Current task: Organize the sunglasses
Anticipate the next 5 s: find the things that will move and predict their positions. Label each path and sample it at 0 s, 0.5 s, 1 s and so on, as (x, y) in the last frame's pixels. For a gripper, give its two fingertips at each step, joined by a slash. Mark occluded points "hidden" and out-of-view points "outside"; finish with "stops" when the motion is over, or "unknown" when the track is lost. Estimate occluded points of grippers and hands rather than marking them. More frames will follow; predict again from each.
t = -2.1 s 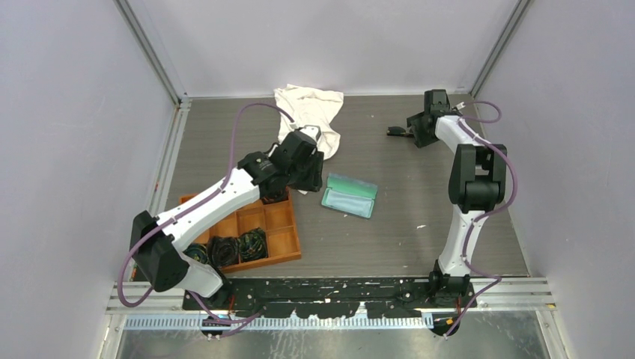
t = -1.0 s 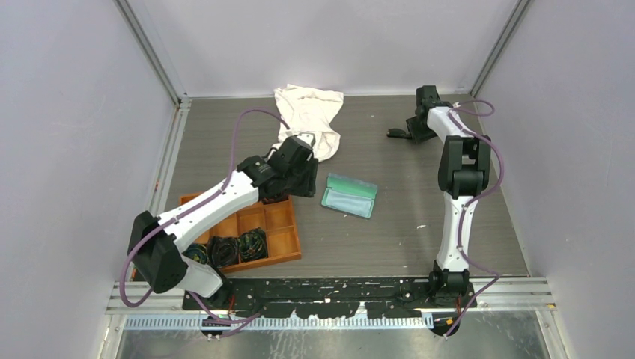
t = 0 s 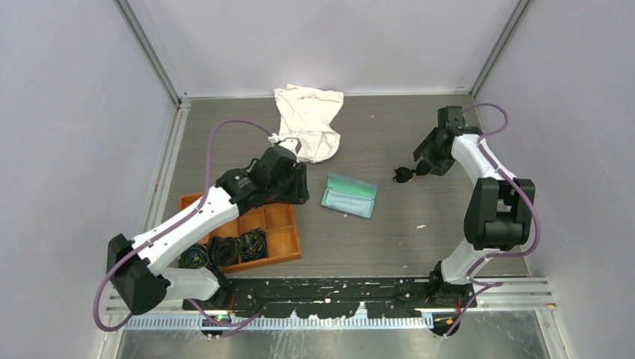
robot's right gripper: (416, 161)/(430, 172) (414, 173)/(424, 186) (412, 172)/(422, 185) (411, 167)/(421, 181) (412, 161)/(419, 177) (416, 156)/(426, 171) (411, 166)/(419, 184) (406, 162)/(411, 180) (406, 166)/(410, 179) (406, 173)/(414, 180) (413, 183)/(431, 192)

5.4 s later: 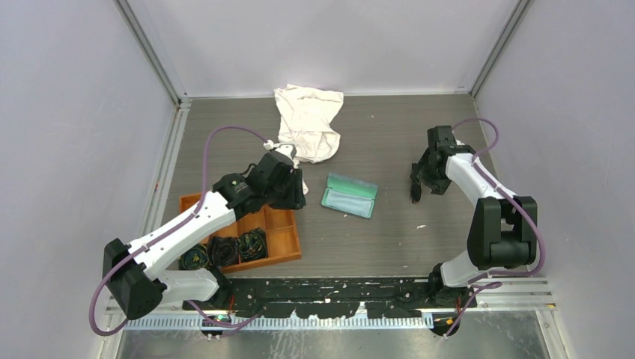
black sunglasses: (416, 183) (416, 183) (407, 182) (408, 182) (407, 182) (405, 180) (405, 177) (393, 168) (377, 163) (355, 185) hidden
robot's left gripper: (292, 201)/(305, 201) (293, 201)/(305, 202) (293, 201)/(305, 202) (293, 202)/(306, 202) (292, 201)/(304, 201) (292, 201)/(304, 201) (292, 201)/(304, 201) (290, 199)/(303, 200) (273, 192)/(286, 191) (267, 194)/(279, 192) (266, 198)/(278, 196)
robot's right gripper: (416, 182)/(432, 191) (414, 190)/(429, 198) (407, 192)/(423, 200) (405, 180)/(423, 188) (400, 178)/(415, 183) (404, 179)/(411, 181) (404, 177)/(411, 179) (404, 161)/(410, 163) (380, 160)/(385, 158) (354, 182)/(357, 178) (350, 197)/(352, 192)

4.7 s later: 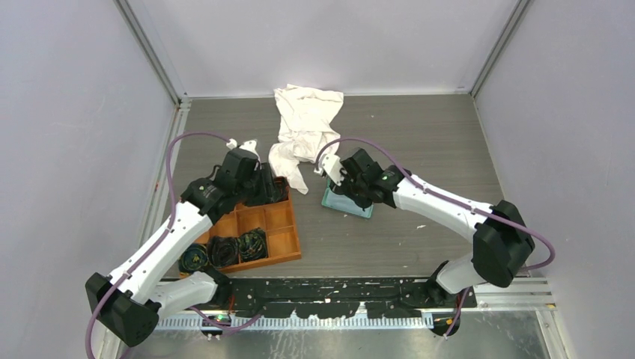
robot's left gripper: (266, 196)/(278, 194) (266, 198)/(277, 196) (265, 199)/(277, 197) (265, 199)/(277, 197) (265, 200)/(277, 197) (267, 200)/(278, 198) (280, 200)/(291, 197) (298, 207)/(308, 205) (315, 219)/(325, 218) (323, 216)/(333, 215) (321, 210)/(331, 209)
robot's right gripper: (350, 193)/(352, 188) (351, 197)/(353, 193) (349, 199)/(350, 194) (347, 204)/(348, 199) (345, 209)/(349, 194) (344, 204)/(351, 183) (354, 178)/(371, 161) (347, 187)/(359, 175) (351, 182)/(356, 177) stops

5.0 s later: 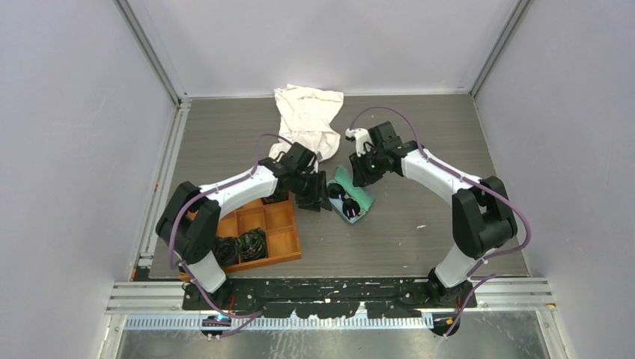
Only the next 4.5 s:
black sunglasses: (343, 199) (365, 203) (367, 206) (367, 206) (367, 206) (367, 206) (367, 206) hidden hidden hidden
teal glasses case: (349, 195) (369, 202) stops
robot's left gripper: (321, 210)/(331, 208) (322, 214)/(331, 212) (334, 214)/(343, 212) (340, 211)/(349, 210) (342, 209)/(349, 208) (348, 206)/(355, 205) (348, 206)/(355, 205) (346, 205)/(353, 205) (303, 170)/(315, 170) (242, 186)/(253, 183)
robot's right gripper: (354, 184)/(358, 182) (379, 193)/(384, 193) (376, 195)/(389, 195) (396, 182)/(407, 185) (393, 197)/(394, 197) (386, 196)/(386, 197) (376, 197)/(376, 198) (373, 198)/(374, 198) (409, 152)/(439, 163) (444, 156)/(473, 175)

